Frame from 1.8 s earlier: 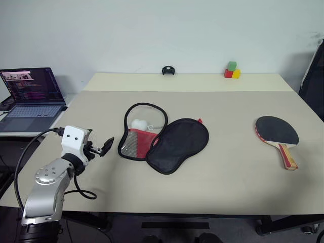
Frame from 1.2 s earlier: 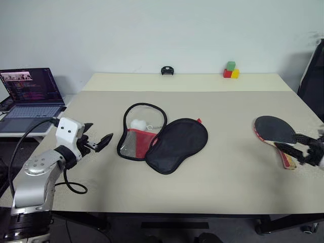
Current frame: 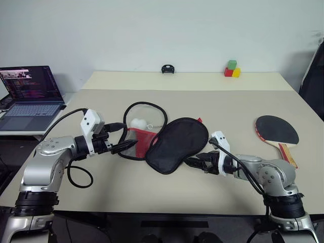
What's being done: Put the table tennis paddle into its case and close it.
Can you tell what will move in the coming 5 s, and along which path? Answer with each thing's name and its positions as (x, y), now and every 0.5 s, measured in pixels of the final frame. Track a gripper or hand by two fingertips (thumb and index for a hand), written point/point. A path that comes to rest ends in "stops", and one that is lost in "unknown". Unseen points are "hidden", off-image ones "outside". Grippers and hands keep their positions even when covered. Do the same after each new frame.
black and red paddle case: (163, 139) (163, 138) (163, 137) (166, 136) (179, 139) (193, 137) (196, 134) stops
white plush zipper charm: (139, 125) (139, 125) (139, 125) (141, 124) (150, 124) (163, 124) (167, 124) stops
left gripper: (126, 125)/(138, 141) (127, 125)/(139, 141) (129, 126)/(140, 141) (134, 127)/(145, 143) (147, 129)/(156, 146) (154, 128)/(163, 146) (159, 129)/(168, 148) (162, 130)/(170, 149) (165, 129)/(173, 148) (172, 124)/(180, 144) (176, 122)/(184, 142)
right gripper: (184, 160)/(196, 155) (174, 159)/(184, 156) (170, 156)/(174, 154) (180, 153)/(181, 150) (204, 153)/(205, 151) (220, 151)/(221, 149) (226, 147)/(227, 145) (227, 143)/(228, 141) (232, 136)/(242, 133) (252, 134)/(270, 126) (266, 141)/(285, 132)

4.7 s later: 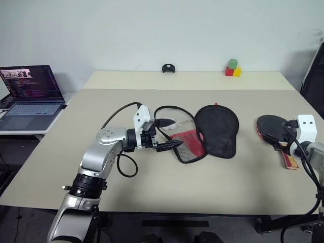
table tennis paddle: (278, 138) (278, 138) (276, 137) (274, 135) (259, 130) (239, 123) (219, 115) (216, 123) (217, 126) stops
left gripper: (176, 122)/(184, 142) (177, 122)/(184, 143) (176, 122)/(184, 143) (176, 122)/(183, 142) (172, 122)/(180, 142) (166, 122)/(175, 141) (160, 121)/(169, 140) (160, 122)/(169, 141) (160, 122)/(169, 141) (160, 123)/(169, 142) (157, 122)/(167, 139)
right gripper: (262, 136)/(282, 124) (269, 145)/(288, 138) (271, 147)/(285, 142) (272, 146)/(281, 143) (261, 143)/(268, 140) (241, 136)/(248, 133) (221, 130)/(228, 127) (216, 136)/(223, 133) (216, 138)/(223, 135) (212, 135)/(225, 131) (211, 129)/(228, 121)

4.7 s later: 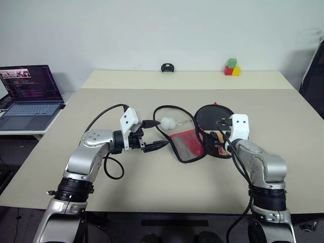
black and red paddle case: (196, 134) (196, 134) (196, 134) (199, 133) (210, 132) (219, 131) (219, 131) (219, 131) (217, 131) stops
left gripper: (160, 123)/(170, 142) (154, 121)/(166, 137) (152, 126)/(164, 139) (161, 126)/(172, 138) (192, 112)/(205, 126) (211, 100)/(224, 115) (179, 102)/(191, 116) (163, 105)/(175, 118) (161, 105)/(174, 119) (160, 105)/(173, 119) (159, 107)/(172, 120)
right gripper: (210, 133)/(226, 129) (213, 127)/(229, 115) (219, 128)/(232, 115) (224, 132)/(235, 117) (227, 134)/(241, 119) (231, 137)/(247, 124) (226, 133)/(242, 126) (225, 134)/(241, 130) (224, 133)/(238, 132) (222, 135)/(236, 134) (221, 137)/(230, 136)

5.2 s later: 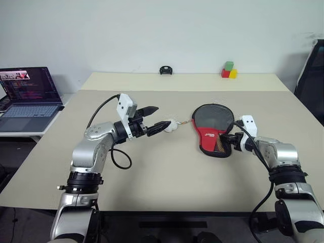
black and red paddle case: (214, 130) (209, 134) (192, 153) (192, 165) (193, 171) stops
table tennis paddle: (214, 127) (209, 131) (192, 150) (192, 160) (193, 165) stops
left gripper: (159, 108)/(171, 121) (148, 133)/(157, 149) (151, 149)/(157, 170) (152, 155)/(156, 176) (154, 156)/(157, 177) (153, 152)/(158, 173) (150, 144)/(158, 162) (147, 135)/(158, 150) (149, 125)/(162, 138) (156, 120)/(169, 130) (162, 126)/(176, 135)
right gripper: (220, 137)/(224, 136) (213, 143)/(217, 142) (197, 162)/(200, 160) (198, 173)/(202, 172) (199, 179)/(204, 177) (196, 176)/(205, 173) (190, 168)/(199, 161) (183, 160)/(194, 149) (179, 160)/(191, 148) (177, 160)/(190, 148) (175, 160)/(189, 148)

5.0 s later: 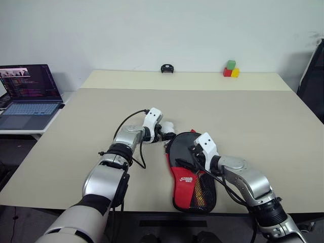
white plush zipper charm: (167, 129) (171, 131) (177, 126) (183, 119) (191, 118) hidden hidden (188, 125) stops
left gripper: (162, 126)/(176, 135) (164, 129)/(173, 134) (170, 125)/(179, 129) (177, 118)/(184, 122) (187, 116)/(193, 120) (199, 123)/(205, 128) (195, 125)/(201, 129) (185, 122)/(193, 127) (177, 119)/(187, 127) (168, 114)/(178, 127) (168, 122)/(177, 138)
right gripper: (175, 160)/(189, 148) (180, 163)/(193, 150) (180, 164)/(193, 150) (181, 165)/(194, 152) (180, 170)/(195, 158) (180, 172)/(195, 161) (178, 172)/(193, 160) (176, 169)/(191, 157) (177, 168)/(191, 157) (179, 168)/(192, 156) (186, 165)/(198, 154)
human hand: outside outside outside outside (1, 100)/(3, 98) (11, 121)/(17, 120) outside outside outside outside outside

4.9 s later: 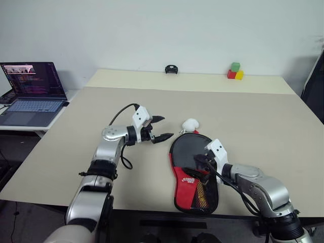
black and red paddle case: (195, 172) (195, 172) (195, 172) (195, 172) (195, 172) (195, 172) (195, 172) (195, 172) (196, 173) (200, 174) (203, 174)
table tennis paddle: (195, 167) (195, 167) (195, 167) (195, 167) (195, 167) (195, 167) (195, 167) (195, 167) (197, 167) (201, 168) (204, 168)
white plush zipper charm: (190, 125) (190, 125) (190, 125) (190, 125) (190, 125) (189, 125) (188, 124) (194, 122) (203, 123) (217, 131) (231, 141)
left gripper: (165, 118)/(174, 134) (180, 137)/(190, 152) (192, 144)/(200, 162) (193, 145)/(200, 165) (191, 146)/(199, 166) (190, 147)/(198, 166) (191, 146)/(199, 166) (193, 147)/(201, 166) (195, 147)/(203, 167) (197, 147)/(205, 167) (201, 148)/(208, 167)
right gripper: (182, 169)/(194, 156) (202, 152)/(215, 142) (210, 145)/(222, 136) (196, 126)/(209, 120) (179, 121)/(193, 116) (176, 125)/(190, 119) (181, 126)/(190, 121) (190, 124)/(196, 120) (199, 125)/(206, 120) (212, 133)/(219, 128) (225, 142)/(231, 136)

